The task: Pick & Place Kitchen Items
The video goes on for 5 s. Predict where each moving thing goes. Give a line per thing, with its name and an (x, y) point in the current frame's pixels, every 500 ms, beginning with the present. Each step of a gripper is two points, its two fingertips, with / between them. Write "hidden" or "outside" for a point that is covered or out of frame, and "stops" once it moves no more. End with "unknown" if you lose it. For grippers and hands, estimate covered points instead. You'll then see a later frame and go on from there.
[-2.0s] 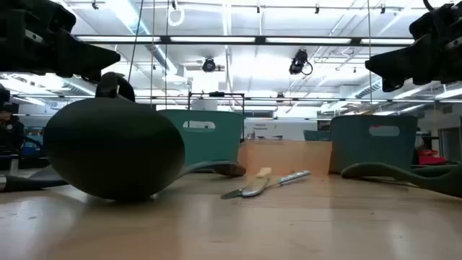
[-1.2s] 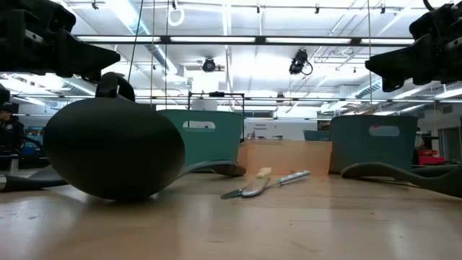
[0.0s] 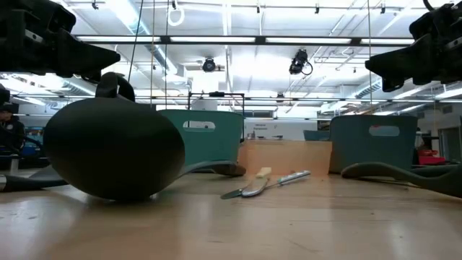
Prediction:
robot's right gripper: (371, 61)/(365, 65) (371, 61)/(365, 65) (371, 61)/(365, 65) (371, 61)/(365, 64) (371, 61)/(365, 65) (370, 60)/(364, 64) (370, 40)/(365, 45) (373, 26)/(367, 32) (378, 3)/(372, 10) outside outside

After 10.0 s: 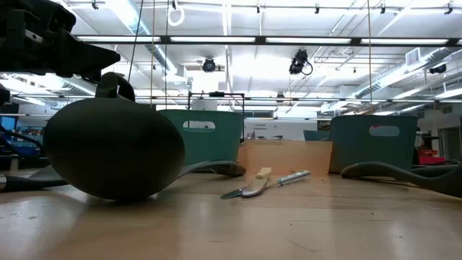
robot's right gripper: outside outside outside outside outside outside/(446, 2) outside/(450, 22) outside/(457, 46) outside/(456, 63) outside/(459, 71) outside

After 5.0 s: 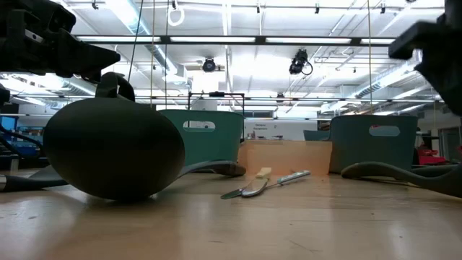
black-handled kitchen utensil: (446, 172) (446, 172) (446, 172) (446, 172) (446, 172) (446, 172) (446, 173) (446, 172) (447, 167) (448, 162) (450, 148)
robot's right gripper: outside outside/(448, 143) outside/(441, 155) outside/(435, 173) outside/(438, 187) outside/(439, 189) outside/(451, 191) outside/(454, 191) outside/(454, 179) outside/(458, 178) outside

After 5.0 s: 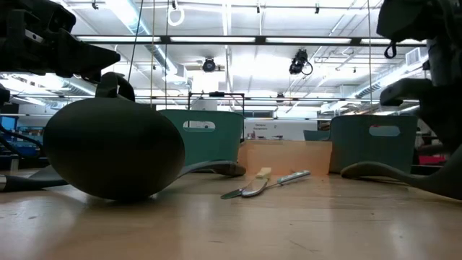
black-handled kitchen utensil: (450, 148) (455, 139) (456, 120) (442, 73) (410, 32) (384, 7) (368, 5) (359, 4) hidden hidden hidden
robot's right gripper: outside outside outside outside/(453, 58) outside outside/(363, 5) outside/(343, 7) outside outside outside outside

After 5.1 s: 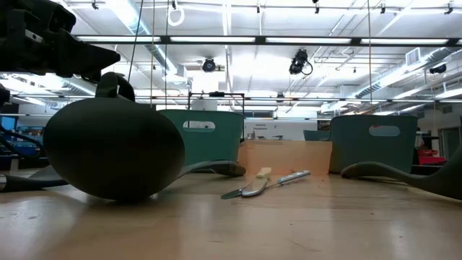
robot's left gripper: (119, 60)/(117, 58) (119, 60)/(117, 58) (119, 60)/(117, 58) (120, 55)/(117, 53) (121, 36)/(119, 32) (119, 19)/(118, 16) (123, 5)/(123, 4) outside outside outside outside

